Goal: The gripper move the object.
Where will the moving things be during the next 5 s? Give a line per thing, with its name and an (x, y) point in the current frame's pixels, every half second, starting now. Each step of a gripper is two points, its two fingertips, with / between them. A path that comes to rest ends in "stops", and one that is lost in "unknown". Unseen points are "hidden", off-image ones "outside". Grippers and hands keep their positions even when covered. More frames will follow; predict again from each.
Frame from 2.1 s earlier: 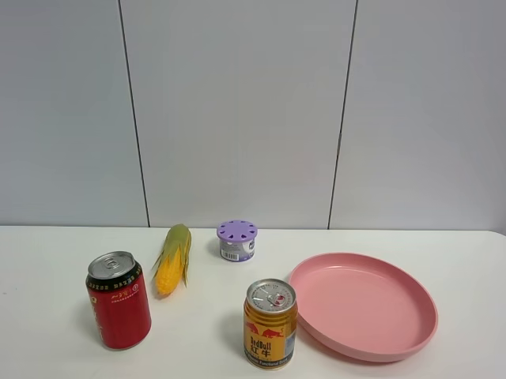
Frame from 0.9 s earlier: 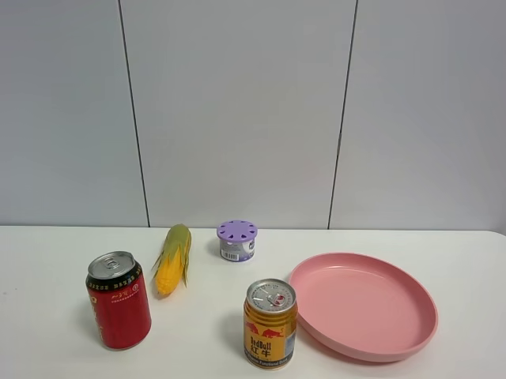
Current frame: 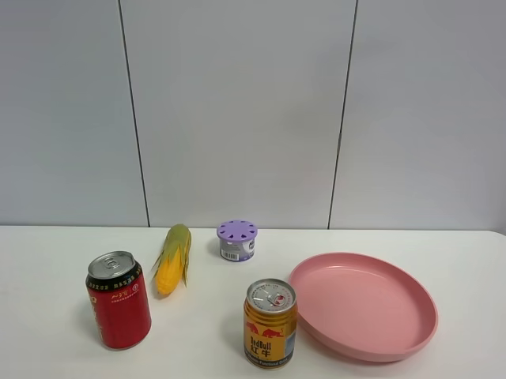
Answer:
small tub with purple perforated lid: (237, 241) (237, 241) (237, 241) (237, 241) (237, 241) (237, 241) (237, 241) (237, 241) (241, 216) (249, 171) (310, 58)
black two-finger gripper: outside outside (205, 141)/(249, 126) (213, 208)/(264, 192) (213, 227)/(267, 216) (211, 239)/(264, 229) (210, 241)/(262, 233) (208, 245)/(259, 237) (215, 225)/(262, 216) (226, 181)/(268, 169) (283, 70)/(337, 58)

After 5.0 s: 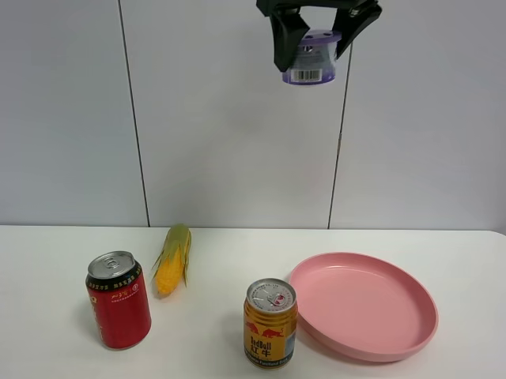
small tub with purple perforated lid: (310, 58) (403, 89) (480, 178) (457, 221) (432, 267) (432, 275) (438, 280) (440, 272) (442, 265) (439, 267) (436, 270)
round pink plate: (362, 306) (362, 306) (362, 306) (362, 306) (362, 306) (359, 302) (353, 295) stops
black two-finger gripper: (283, 70)/(337, 58) (370, 105)/(436, 83) (448, 186)/(504, 174) (427, 224)/(483, 219) (404, 267)/(455, 268) (404, 274)/(455, 275) (407, 279)/(459, 280) (412, 272)/(463, 274) (416, 265)/(466, 267) (435, 219)/(480, 217) (454, 174)/(494, 168)

